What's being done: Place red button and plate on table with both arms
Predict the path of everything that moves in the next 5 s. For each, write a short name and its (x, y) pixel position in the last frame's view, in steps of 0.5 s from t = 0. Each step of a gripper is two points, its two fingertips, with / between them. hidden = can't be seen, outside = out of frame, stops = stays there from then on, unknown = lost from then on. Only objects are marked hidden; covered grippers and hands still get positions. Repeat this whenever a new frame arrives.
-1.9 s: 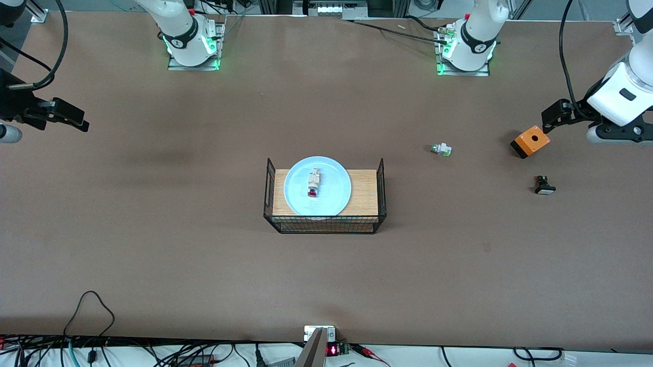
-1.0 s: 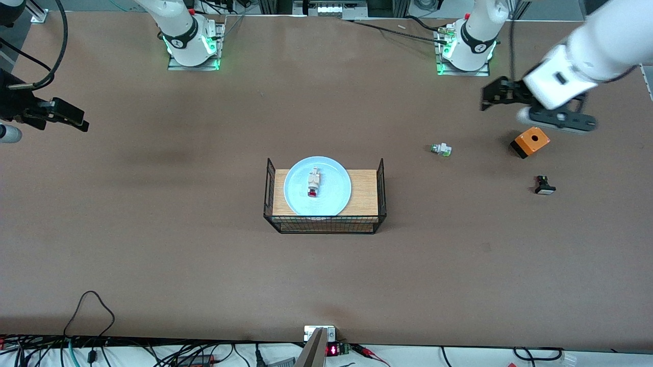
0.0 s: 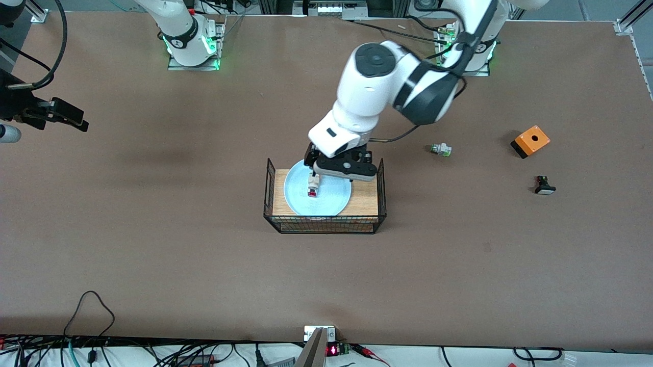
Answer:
red push button with white body: (313, 182) (313, 182) (315, 182) (324, 181) (366, 174) (435, 165) hidden hidden (486, 198) stops
robot's left gripper: (314, 173)/(348, 178) (299, 182)/(331, 182) (296, 178)/(316, 179) (306, 175)/(317, 175) (350, 164)/(362, 163) (454, 149)/(467, 152) (492, 180)/(503, 182) (484, 192)/(493, 194) (482, 186)/(503, 189) (505, 165)/(541, 170) (537, 132)/(577, 132)
robot's right gripper: (45, 127)/(84, 129) (44, 126)/(84, 128) (44, 126)/(84, 128) (44, 126)/(84, 128) (46, 127)/(85, 128) (87, 123)/(122, 131) (212, 116)/(241, 134) (273, 135)/(289, 161) (287, 151)/(302, 176) (285, 156)/(299, 180) (289, 164)/(296, 175)

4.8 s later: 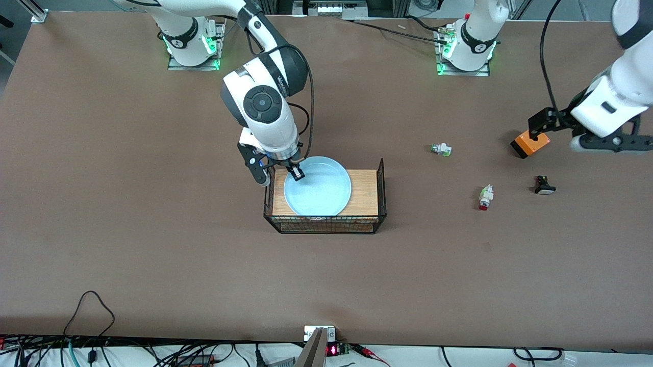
light blue plate: (317, 187) (315, 187) (315, 187) (315, 173) (287, 168) (240, 178) (206, 176) (175, 171) (160, 167) (171, 163) (172, 161)
robot's right gripper: (289, 163)/(296, 176) (292, 168)/(293, 170) (295, 167)/(295, 168) (294, 145)/(295, 146) (275, 135)/(275, 135) (211, 150)/(212, 151) (150, 160)/(151, 160) (119, 167)/(120, 167) (125, 171)/(126, 171) (143, 165)/(144, 165) (125, 167)/(138, 165)

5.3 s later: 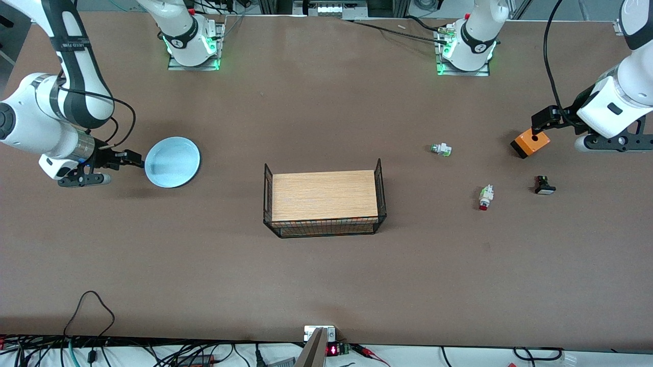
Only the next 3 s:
robot's right gripper: (118, 168)/(141, 166) (127, 166)/(155, 167) (80, 156)/(115, 156) (36, 139)/(79, 141) (50, 141)/(90, 143) (38, 130)/(80, 132) (34, 129)/(77, 131)

